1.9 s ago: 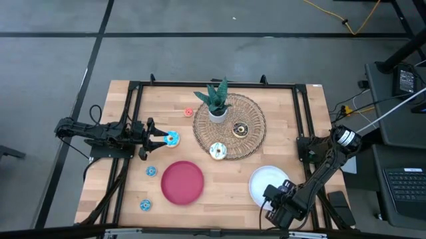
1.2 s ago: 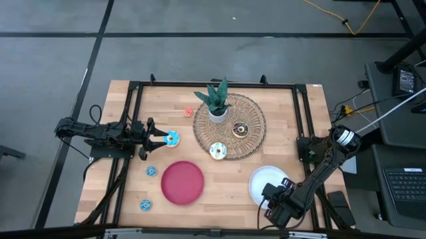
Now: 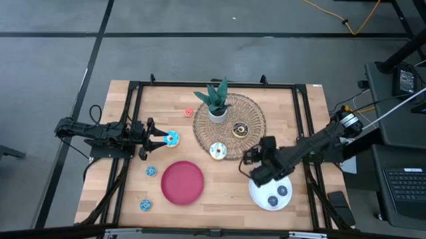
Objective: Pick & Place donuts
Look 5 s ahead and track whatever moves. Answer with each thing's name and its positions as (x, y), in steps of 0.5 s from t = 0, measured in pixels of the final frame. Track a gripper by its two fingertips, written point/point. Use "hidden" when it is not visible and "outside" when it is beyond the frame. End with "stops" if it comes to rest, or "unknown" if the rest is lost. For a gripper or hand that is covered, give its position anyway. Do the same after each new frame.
chocolate sprinkled donut: (240, 129) (240, 129) (240, 129) (240, 129) (240, 129) (240, 129) (241, 131) (245, 141) (250, 151) (253, 163) (255, 177)
robot's right gripper: (253, 150)/(260, 149) (250, 139)/(256, 137) (248, 142)/(250, 135) (244, 141)/(243, 134) (241, 140)/(239, 133) (243, 139)/(242, 132) (243, 137)/(242, 134) (250, 136)/(249, 134) (254, 152)/(254, 151) (259, 168)/(259, 167) (270, 185)/(270, 184)

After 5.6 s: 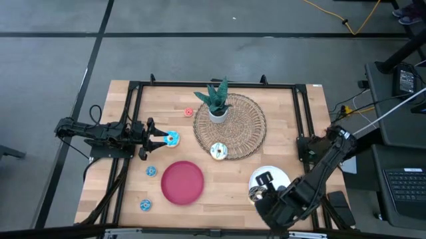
chocolate sprinkled donut: (257, 195) (235, 198) (212, 195) (193, 185) (188, 179) (188, 180) (189, 181) (189, 181) (190, 182) (190, 182) hidden
robot's right gripper: (263, 201)/(262, 200) (242, 206)/(242, 205) (217, 201)/(217, 200) (196, 189)/(196, 188) (190, 185)/(190, 184) (191, 186)/(191, 183) (194, 188)/(191, 181) (197, 189)/(194, 179) (196, 186)/(193, 175) (192, 184)/(191, 172) (180, 171)/(181, 158)

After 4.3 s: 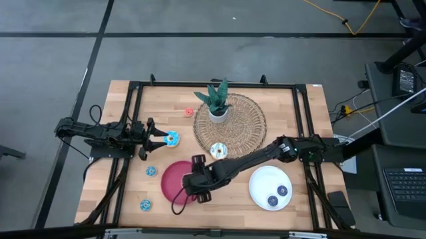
robot's right gripper: (194, 184)/(193, 172) (184, 180)/(184, 167) (184, 167)/(184, 155) (198, 161)/(198, 149) (209, 144)/(211, 132) (229, 135)/(232, 123) (238, 144)/(238, 132) stops

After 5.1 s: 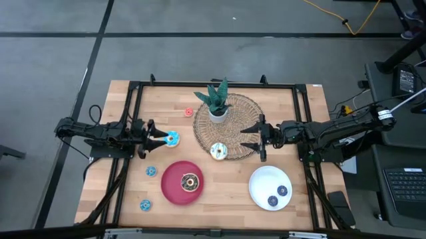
robot's left gripper: (169, 136)/(167, 142) (161, 129)/(161, 134) (153, 129)/(157, 132) (147, 142)/(153, 145) (143, 153)/(150, 157) (145, 160)/(151, 164) (145, 164)/(152, 169) (145, 167)/(152, 171) (149, 169)/(153, 172) (151, 171)/(151, 171) (153, 173)/(153, 173)

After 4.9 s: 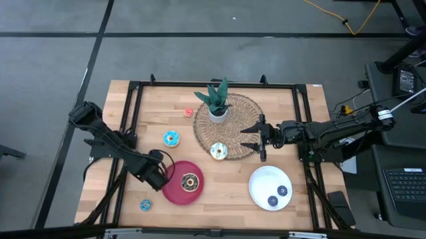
small blue donut: hidden hidden hidden (201, 142) (211, 137) (220, 133) (223, 128) (223, 122) (220, 120) stops
robot's left gripper: (152, 172)/(152, 172) (157, 173)/(157, 174) (171, 162)/(171, 162) (192, 145)/(192, 145) (212, 134)/(212, 134) (223, 130)/(223, 130) (223, 127)/(223, 127) (223, 120)/(223, 120) (220, 118)/(220, 118) (216, 117)/(216, 117) (216, 117)/(216, 117)
robot's right gripper: (240, 144)/(240, 132) (240, 144)/(240, 132) (240, 144)/(240, 132) (240, 144)/(240, 132) (240, 144)/(240, 132) (240, 142)/(239, 131) (243, 136)/(241, 126) (230, 132)/(230, 122) (222, 126)/(225, 116) stops

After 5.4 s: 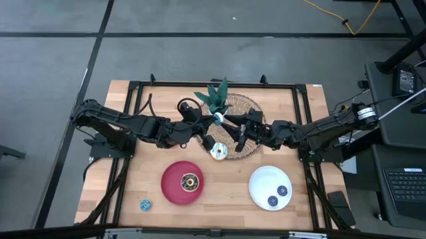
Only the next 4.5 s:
small blue donut: (218, 119) (218, 118) (218, 118) (219, 119) (221, 122) (235, 142) (250, 166) (266, 184) (271, 187) (274, 185)
robot's left gripper: (216, 116)/(216, 117) (216, 116)/(216, 116) (215, 115)/(216, 115) (216, 117)/(217, 118) (204, 112)/(208, 119) (190, 114)/(194, 122) (185, 112)/(188, 120) stops
robot's right gripper: (221, 124)/(224, 116) (216, 124)/(220, 116) (214, 124)/(218, 116) (215, 121)/(217, 119) (220, 123)/(220, 122) (235, 144)/(235, 143) (250, 170)/(250, 170) (267, 187)/(267, 186) (269, 189)/(269, 189) (273, 187)/(273, 187)

